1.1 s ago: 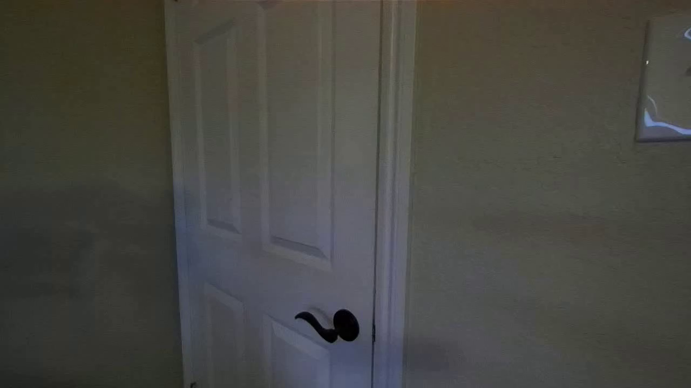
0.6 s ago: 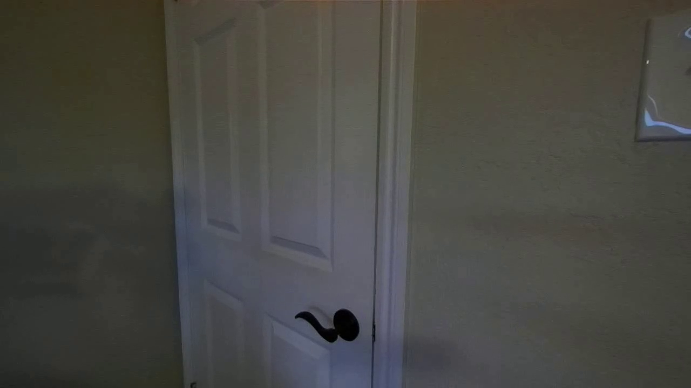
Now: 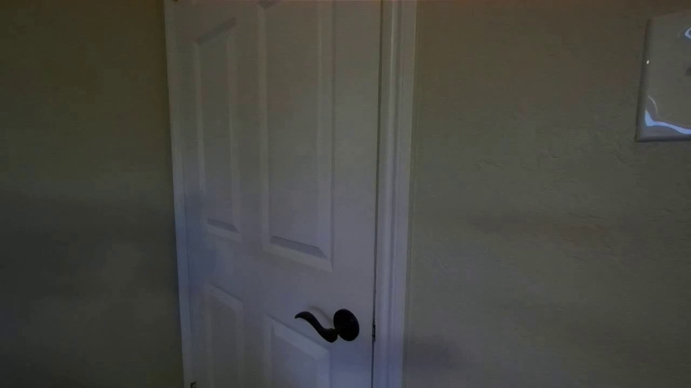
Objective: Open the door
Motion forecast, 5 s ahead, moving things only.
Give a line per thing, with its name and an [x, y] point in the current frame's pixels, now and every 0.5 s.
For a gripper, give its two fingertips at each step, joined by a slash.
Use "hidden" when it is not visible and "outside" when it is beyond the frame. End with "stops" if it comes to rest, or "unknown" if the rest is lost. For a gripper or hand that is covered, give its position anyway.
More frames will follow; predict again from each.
gripper: outside outside/[23, 287] [20, 312]/[88, 278] [24, 314]/[91, 280] [126, 342]/[173, 303] [198, 335]/[233, 300] [246, 311]/[268, 277] [274, 321]/[293, 286] [288, 322]/[306, 289] [298, 330]/[308, 310] [303, 326]/[308, 315]

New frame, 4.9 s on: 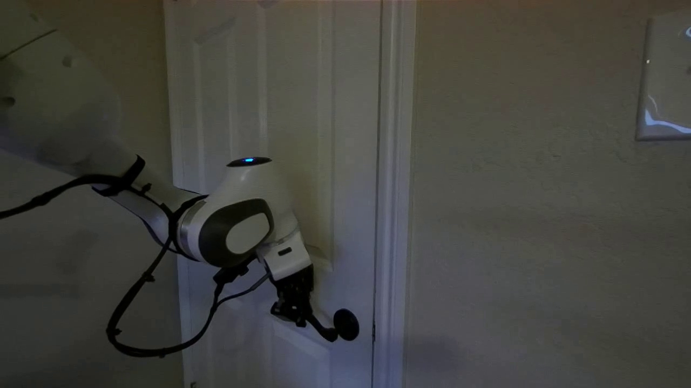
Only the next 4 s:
white paneled door: [272, 194] [272, 194] [270, 194] [263, 196] [248, 198] [227, 200] [199, 200] [169, 200] [150, 200]
gripper: [303, 325]/[309, 314] [303, 333]/[308, 323] [308, 353]/[312, 343] [295, 385]/[300, 374] outside/[261, 375] outside/[163, 354] outside/[71, 357] outside outside

